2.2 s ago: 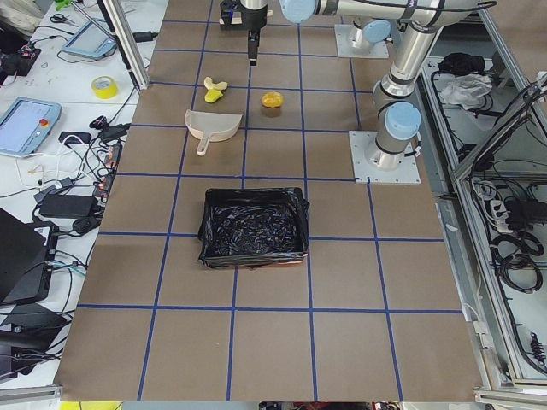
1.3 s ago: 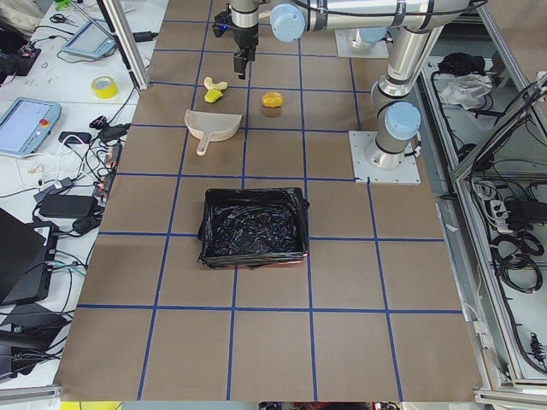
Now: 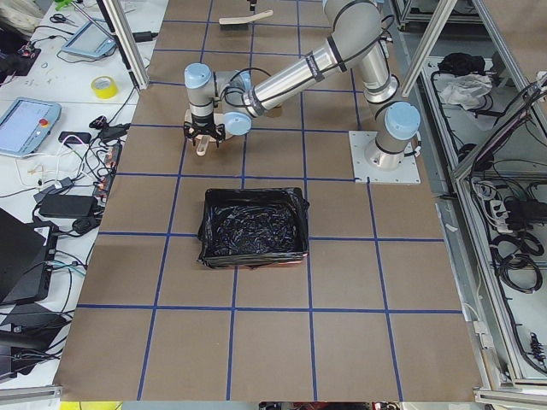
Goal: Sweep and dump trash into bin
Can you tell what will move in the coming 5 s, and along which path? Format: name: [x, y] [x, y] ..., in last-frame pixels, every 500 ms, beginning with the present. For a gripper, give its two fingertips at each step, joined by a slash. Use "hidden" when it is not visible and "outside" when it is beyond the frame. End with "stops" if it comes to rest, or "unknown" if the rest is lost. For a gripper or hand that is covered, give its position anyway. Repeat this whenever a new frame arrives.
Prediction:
beige hand brush: [242, 20] [242, 20] [242, 20] [242, 20] [242, 20] [242, 20] [236, 19] [231, 29] [224, 46] [218, 63] [216, 74]
robot's left gripper: [196, 145]/[217, 146] [195, 145]/[216, 146] [197, 143]/[214, 144] [201, 144]/[209, 144] [204, 141]/[212, 142] stops
robot's right gripper: [252, 12]/[249, 3] [253, 19]/[250, 9] [260, 24]/[257, 16] [262, 23]/[260, 17] [262, 23]/[261, 19] [259, 21]/[258, 18] [253, 24]/[253, 21] [252, 37]/[252, 34] [240, 59]/[241, 55] [237, 69]/[238, 66] [237, 83]/[238, 79]

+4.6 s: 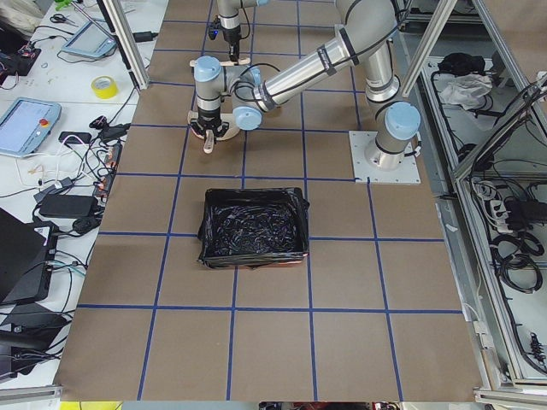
beige dustpan: [215, 126] [215, 126] [215, 126] [215, 126] [222, 125] [233, 125] [245, 125] [258, 126] [271, 127] stops
beige hand brush: [217, 66] [216, 77] [218, 88] [220, 99] [228, 91] [239, 75] [250, 67] [262, 72] [273, 77] [275, 86] [271, 88]
curved pale bread piece: hidden hidden hidden [226, 112] [234, 113] [247, 114] [260, 116] [272, 116] [284, 117] stops
yellow sponge: hidden hidden hidden [219, 125] [225, 125] [234, 127] [245, 128] [257, 129] [269, 131] stops
robot's left gripper: [206, 142]/[215, 143] [207, 142]/[215, 143] [207, 142]/[215, 143] [207, 142]/[215, 143] [207, 142]/[215, 142] [214, 140]/[223, 141] [241, 138]/[250, 139] [261, 139]/[269, 140] stops
robot's right gripper: [236, 71]/[237, 68] [237, 85]/[238, 82] [241, 97]/[242, 94] [244, 110]/[246, 107] [246, 111]/[249, 108] [251, 85]/[253, 82] [281, 67]/[282, 63] [297, 71]/[298, 67] [298, 82]/[298, 79] [298, 93]/[299, 89] [298, 108]/[299, 105]

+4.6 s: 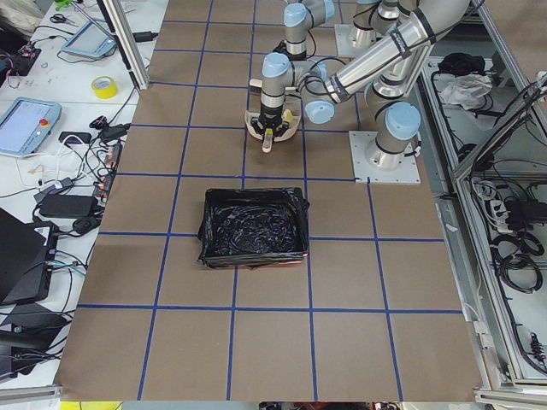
beige dustpan: [272, 126] [270, 126] [268, 125] [266, 125] [248, 122] [229, 120] [229, 148] [236, 188] [239, 211] [235, 214] [232, 217]
beige hand brush: [275, 88] [270, 88] [264, 89] [258, 89] [247, 59] [236, 26] [232, 16] [231, 15] [232, 15] [234, 16] [235, 18]
orange-yellow potato-shaped lump: hidden hidden hidden [256, 114] [239, 114] [220, 113] [218, 142] [224, 184] [227, 205] stops
curved pale bread piece: [285, 116] [282, 116] [280, 116] [278, 115] hidden hidden hidden hidden hidden hidden [255, 212]
yellow sponge: [270, 130] [268, 129] [267, 128] [265, 127] [250, 124] [234, 120] [235, 147] [242, 186] [246, 206] hidden hidden
robot's left gripper: [264, 142]/[272, 143] [263, 142]/[271, 143] [261, 141]/[269, 142] [259, 140]/[268, 141] [249, 131]/[257, 132] [234, 141]/[244, 140] [243, 177]/[253, 175] [255, 218]/[265, 215] [264, 245]/[276, 241] [246, 239]/[260, 237] [217, 216]/[231, 217]
robot's right gripper: [299, 95]/[300, 92] [297, 111]/[299, 108] [296, 114]/[298, 110] [285, 96]/[286, 92] [273, 55]/[274, 51] [255, 24]/[256, 20] [248, 12]/[249, 9] [248, 14]/[248, 11] [254, 19]/[254, 16] stops

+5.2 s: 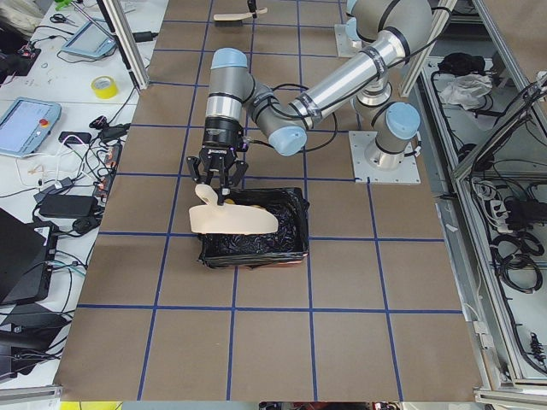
beige dustpan: [231, 218] [209, 188] [188, 158] [166, 127] [178, 126] [193, 127] [207, 127] [210, 128] [212, 128] stops
robot's left gripper: [206, 206]/[219, 208] [184, 185]/[196, 187] [151, 135]/[162, 141] [149, 117]/[158, 125] [178, 126]/[187, 128] [195, 135]/[204, 136] [200, 143]/[208, 143] [202, 145]/[211, 146] [204, 145]/[212, 145] [200, 141]/[216, 142] [205, 107]/[225, 105]
robot's right gripper: [255, 20]/[255, 14] [255, 21]/[255, 13] [255, 21]/[255, 13] [253, 20]/[254, 11] [245, 4]/outside [244, 2]/outside [256, 3]/outside [261, 3]/outside outside stops

